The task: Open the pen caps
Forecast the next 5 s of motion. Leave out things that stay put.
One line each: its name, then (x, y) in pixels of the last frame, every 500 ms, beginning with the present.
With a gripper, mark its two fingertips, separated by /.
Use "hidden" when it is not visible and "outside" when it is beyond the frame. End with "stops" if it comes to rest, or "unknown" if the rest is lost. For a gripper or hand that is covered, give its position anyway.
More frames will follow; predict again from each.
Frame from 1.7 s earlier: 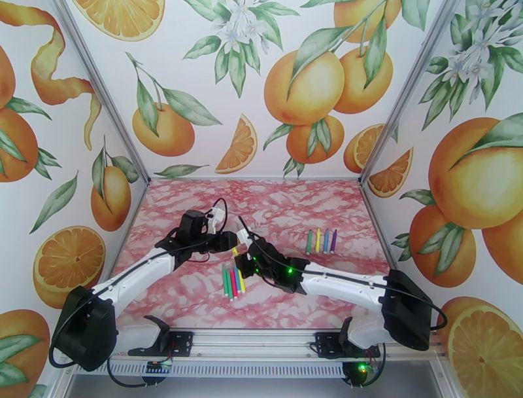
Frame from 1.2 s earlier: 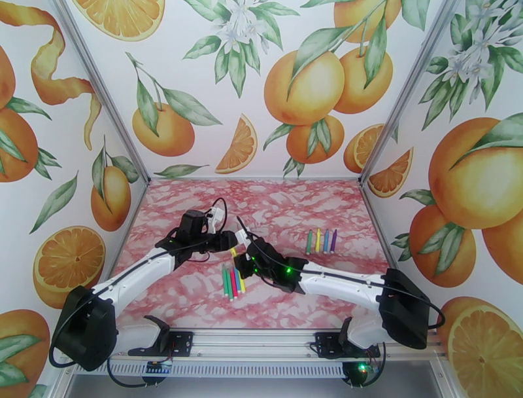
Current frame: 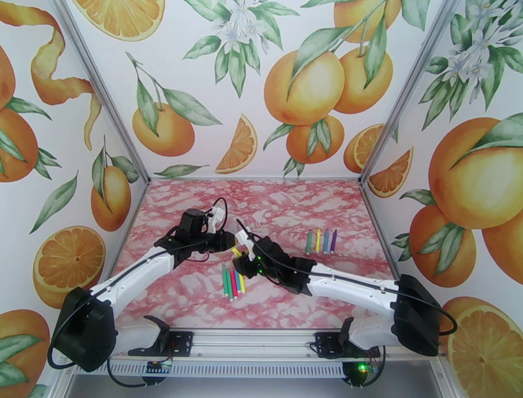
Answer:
yellow pen: (240, 257) (239, 258) (238, 258) (238, 258) (242, 264) (263, 251) hidden hidden hidden hidden hidden
left gripper: (235, 240)/(234, 244) (234, 240)/(233, 244) (234, 240)/(233, 244) (234, 239)/(233, 243) (221, 226)/(220, 230) (214, 231)/(213, 235) (211, 236)/(209, 239) (209, 241)/(206, 243) (208, 244)/(205, 245) stops
right gripper: (238, 262)/(243, 260) (237, 263)/(242, 260) (237, 264)/(242, 261) (238, 264)/(243, 261) (242, 271)/(247, 268) (262, 258)/(267, 256) (277, 252)/(282, 251) (290, 249)/(295, 249) (296, 250)/(301, 250) stops

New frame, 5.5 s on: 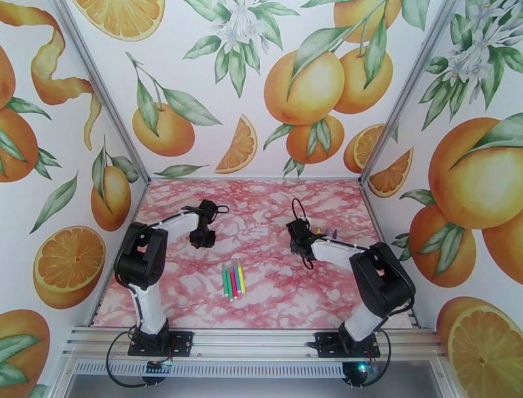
left gripper: (211, 246)/(203, 246) (210, 244)/(202, 245) (211, 239)/(205, 243) (209, 244)/(206, 251) (208, 248)/(205, 256) (208, 249)/(205, 256) (208, 249)/(205, 256) (208, 249)/(205, 256) (208, 248)/(206, 256) (210, 246)/(208, 254) (217, 242)/(216, 250)
right gripper: (297, 250)/(306, 250) (295, 246)/(304, 246) (274, 255)/(283, 255) (253, 268)/(262, 267) (241, 277)/(249, 276) (237, 280)/(246, 278) (239, 281)/(248, 279) (239, 283)/(248, 281) (242, 283)/(249, 281) (246, 282)/(251, 280) (246, 277)/(251, 275)

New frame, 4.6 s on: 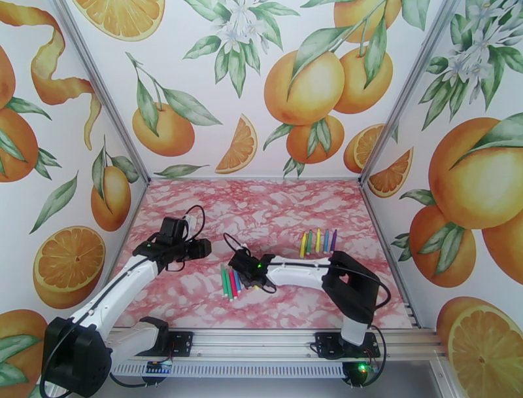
yellow pen: (249, 277) (247, 271) (241, 265) (237, 264) (235, 264) (233, 263) (233, 263) (233, 263) (233, 263) (235, 266) (242, 269)
left gripper: (211, 246)/(208, 254) (220, 241)/(218, 250) (230, 241)/(228, 249) (233, 241)/(231, 249) (233, 242)/(231, 250) (232, 244)/(231, 249) (231, 244)/(230, 248) (230, 244)/(229, 248) (229, 245)/(228, 249) (226, 240)/(225, 244) (220, 234)/(219, 238)
right gripper: (247, 282)/(252, 280) (245, 275)/(250, 274) (240, 269)/(245, 267) (236, 268)/(241, 266) (233, 266)/(238, 265) (232, 266)/(237, 264) (231, 265)/(236, 264) (231, 266)/(236, 264) (231, 266)/(236, 264) (233, 271)/(238, 269) (241, 276)/(246, 273)

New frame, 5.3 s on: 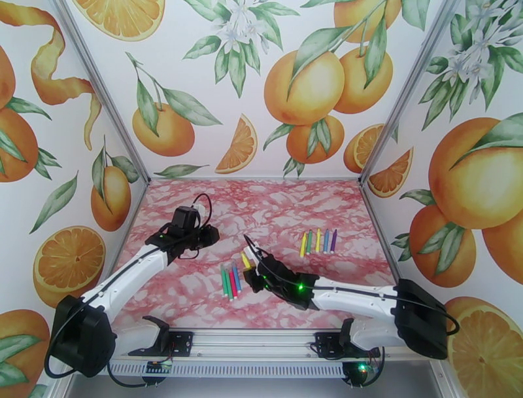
yellow pen: (248, 265) hidden hidden hidden hidden hidden hidden (297, 246) stops
left gripper: (218, 235)/(217, 239) (217, 241)/(215, 244) (215, 247)/(213, 249) (215, 250)/(212, 252) (215, 251)/(211, 252) (215, 251)/(211, 252) (215, 250)/(210, 251) (216, 250)/(208, 251) (216, 247)/(208, 248) (217, 245)/(212, 251) (217, 248)/(213, 255)
right gripper: (248, 273)/(253, 270) (262, 265)/(267, 263) (276, 257)/(281, 257) (285, 253)/(290, 253) (290, 251)/(295, 251) (291, 251)/(297, 251) (291, 250)/(298, 250) (291, 250)/(300, 250) (290, 246)/(299, 246) (271, 256)/(279, 256) (250, 273)/(258, 271)

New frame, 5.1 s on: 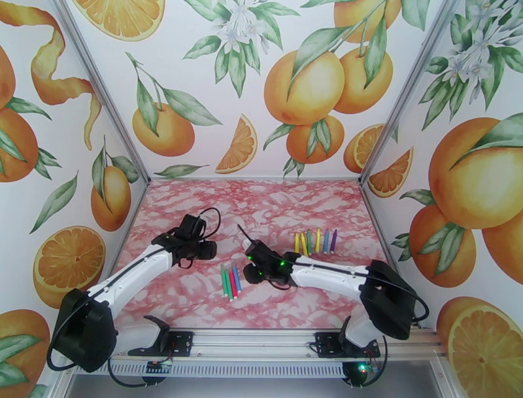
blue pen: (237, 277) (237, 277) (237, 277) hidden hidden hidden hidden (246, 270) (241, 265) stops
left gripper: (217, 249)/(213, 256) (211, 251)/(208, 259) (210, 251)/(207, 259) (210, 251)/(207, 259) (210, 251)/(207, 259) (213, 250)/(210, 257) (217, 246)/(215, 254) (227, 240)/(226, 248) (236, 242)/(235, 250) stops
right gripper: (245, 276)/(253, 274) (234, 281)/(243, 279) (233, 283)/(241, 281) (234, 284)/(242, 282) (235, 284)/(241, 283) (237, 285)/(242, 283) (242, 284)/(247, 283) (245, 276)/(250, 274) (241, 269)/(246, 268) stops

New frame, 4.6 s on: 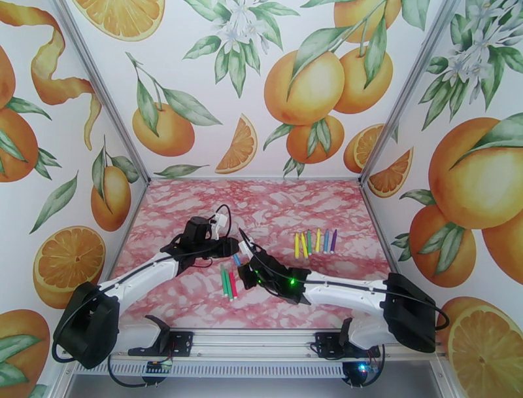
blue pen: (240, 265) (240, 265) (241, 263) (241, 263) (241, 262) (241, 262) (243, 267) (251, 270) (260, 264) hidden hidden
left gripper: (239, 243)/(237, 251) (239, 244)/(237, 249) (239, 243)/(238, 248) (239, 243)/(238, 247) (239, 242)/(238, 246) (240, 241)/(238, 245) (236, 234)/(234, 238) (228, 227)/(226, 231) (224, 236)/(222, 240) (219, 245)/(217, 248) (218, 249)/(214, 251)
right gripper: (240, 269)/(245, 268) (240, 269)/(245, 268) (240, 269)/(245, 266) (239, 268)/(244, 266) (239, 268)/(244, 265) (240, 268)/(245, 265) (243, 273)/(247, 271) (251, 277)/(256, 275) (264, 266)/(269, 264) (278, 255)/(283, 254) (283, 252)/(288, 252)

